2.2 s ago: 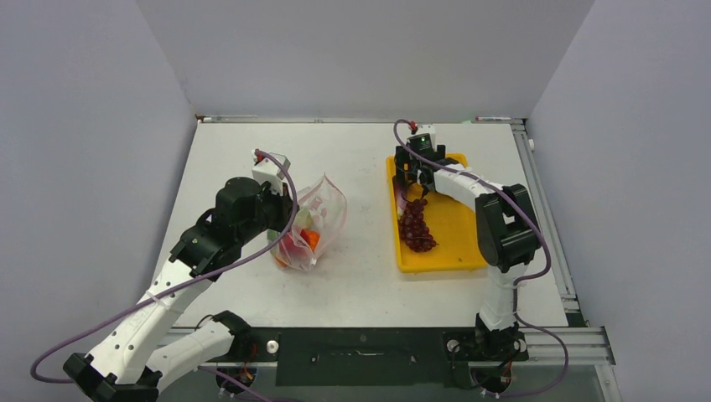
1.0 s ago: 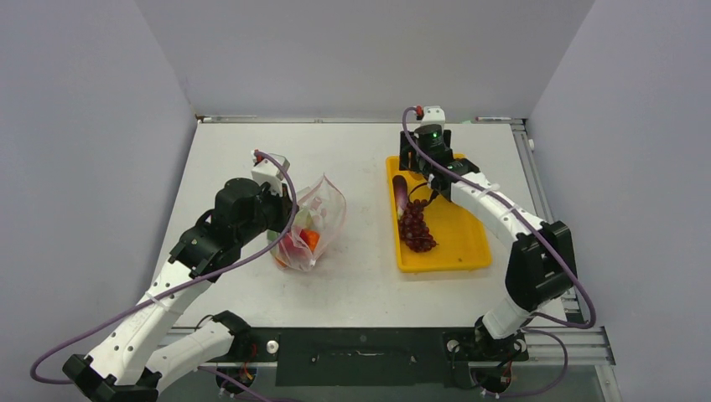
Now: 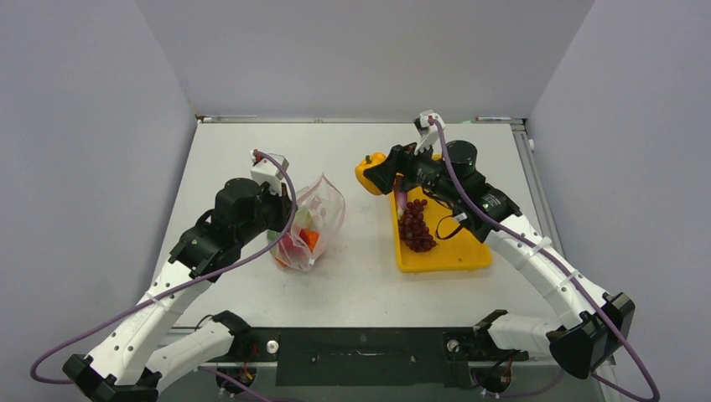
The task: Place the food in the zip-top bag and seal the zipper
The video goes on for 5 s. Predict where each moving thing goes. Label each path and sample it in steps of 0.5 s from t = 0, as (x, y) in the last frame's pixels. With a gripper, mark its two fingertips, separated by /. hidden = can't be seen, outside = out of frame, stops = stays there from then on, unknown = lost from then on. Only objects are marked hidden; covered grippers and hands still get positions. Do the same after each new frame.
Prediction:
yellow bell pepper: (372, 173) (336, 193) (322, 206) (322, 220) (321, 224) stops
robot's right gripper: (366, 172)/(385, 163) (331, 195)/(346, 181) (315, 209)/(331, 195) (310, 221)/(331, 207) (314, 213)/(337, 200) (309, 214)/(339, 199) (309, 212)/(340, 196) (324, 199)/(357, 183) (371, 176)/(405, 168) (413, 171)/(449, 169) (432, 175)/(468, 173)

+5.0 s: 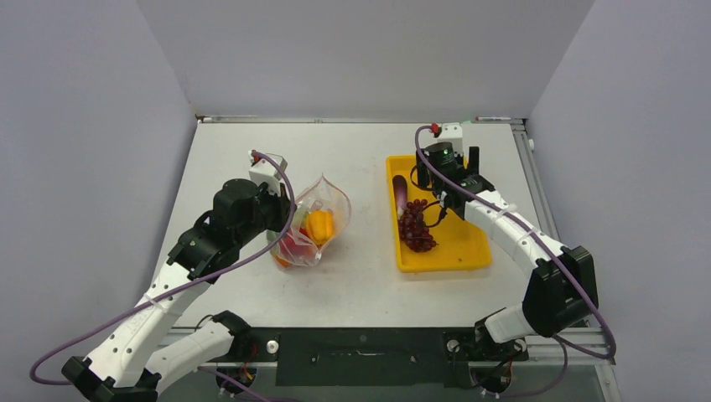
plump dark eggplant: hidden (447, 179) (447, 179) (447, 179) (446, 179) (444, 180) (439, 181) (425, 165) (397, 162) (361, 170) (328, 187)
robot's right gripper: (431, 175)/(467, 173) (434, 174)/(466, 172) (429, 171)/(460, 168) (429, 171)/(458, 167) (428, 177)/(457, 172) (430, 178)/(457, 174) (428, 178)/(451, 175) (416, 157)/(443, 154) (387, 160)/(412, 155) (359, 166)/(374, 158) (321, 190)/(334, 176)

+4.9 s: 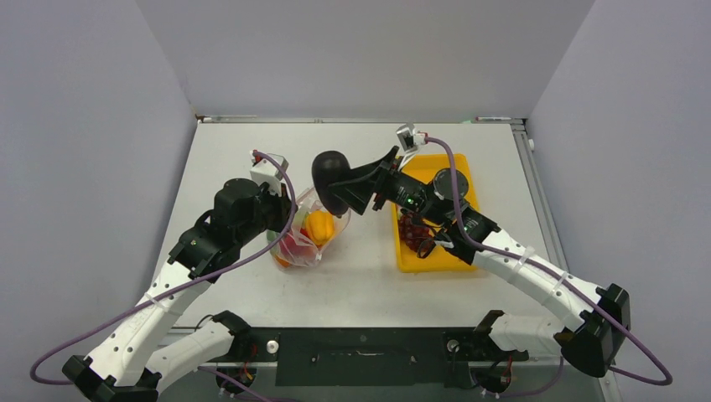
plump dark eggplant: (331, 182) (321, 200) (322, 217) (320, 224) (314, 224) stops
robot's right gripper: (330, 185)/(343, 172) (315, 205)/(331, 192) (315, 226)/(332, 210) (314, 231)/(334, 217) (302, 227)/(324, 214) (299, 225)/(322, 213) (295, 226)/(325, 210) (303, 214)/(335, 196) (346, 187)/(381, 176) (395, 176)/(424, 172) (408, 176)/(431, 176)

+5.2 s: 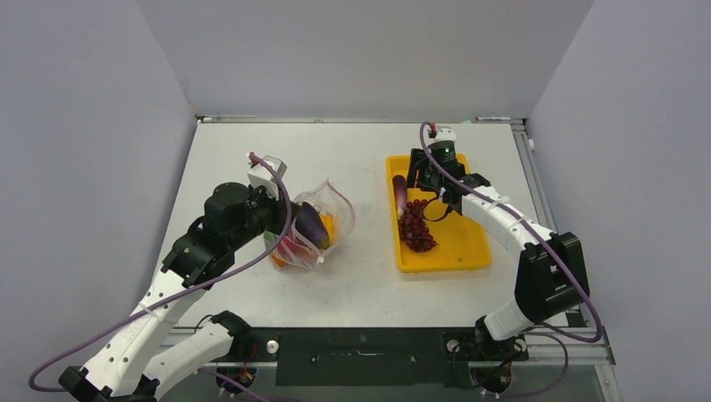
slender purple eggplant: (400, 197) (400, 197) (401, 197) (401, 194) (405, 184) (405, 172) (392, 164) (368, 166) (338, 184) (321, 203) (318, 213)
robot's right gripper: (409, 178)/(429, 179) (402, 181)/(420, 184) (397, 181)/(414, 185) (397, 183)/(409, 186) (398, 179)/(409, 182) (408, 152)/(420, 154) (393, 146)/(405, 145) (364, 153)/(375, 148) (329, 174)/(339, 165) (314, 201)/(324, 189) (310, 204)/(321, 194)

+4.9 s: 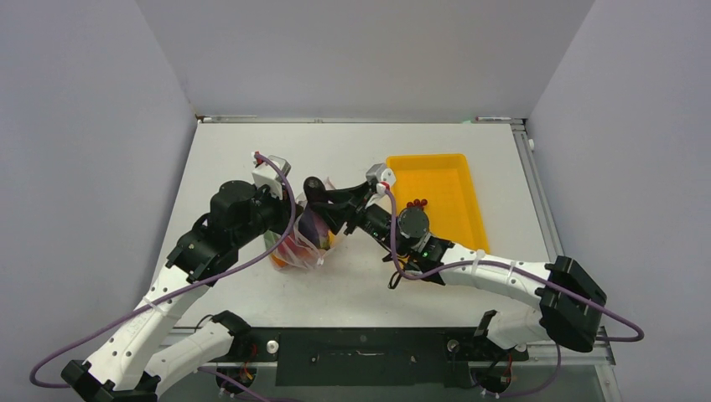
slender purple eggplant: (319, 210) (314, 220) (313, 221) (308, 234) (307, 239) stops
robot's right gripper: (313, 203)/(323, 193) (309, 216)/(320, 208) (307, 217)/(318, 209) (302, 223)/(321, 209) (310, 224)/(331, 210) (338, 211)/(369, 195) (386, 203)/(421, 195) (403, 213)/(438, 209) (404, 230)/(434, 227) (412, 230)/(421, 229) (418, 221)/(425, 221)

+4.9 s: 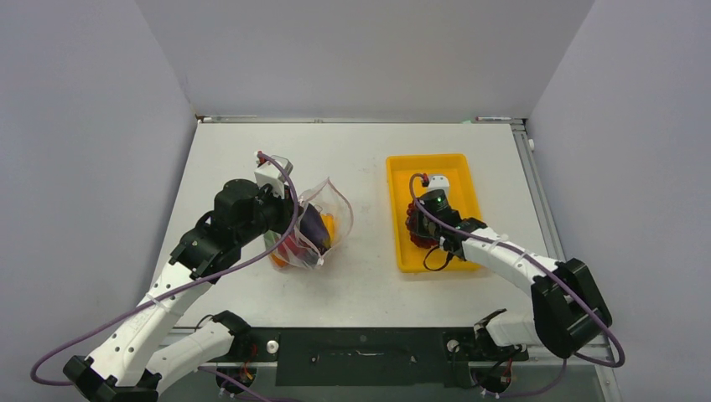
bunch of red grapes: (422, 224) (416, 205) (383, 203) (368, 206) (354, 208) (340, 211) (334, 215) (329, 218) (324, 218) stops
robot's right gripper: (418, 224)/(424, 223) (412, 204)/(419, 204) (383, 203)/(389, 199) (373, 212)/(378, 207) (358, 220)/(362, 216) (338, 211)/(343, 208) (328, 226)/(334, 222) (320, 218)/(326, 215) (315, 215)/(321, 213) (311, 213)/(318, 211) (310, 215)/(327, 209)

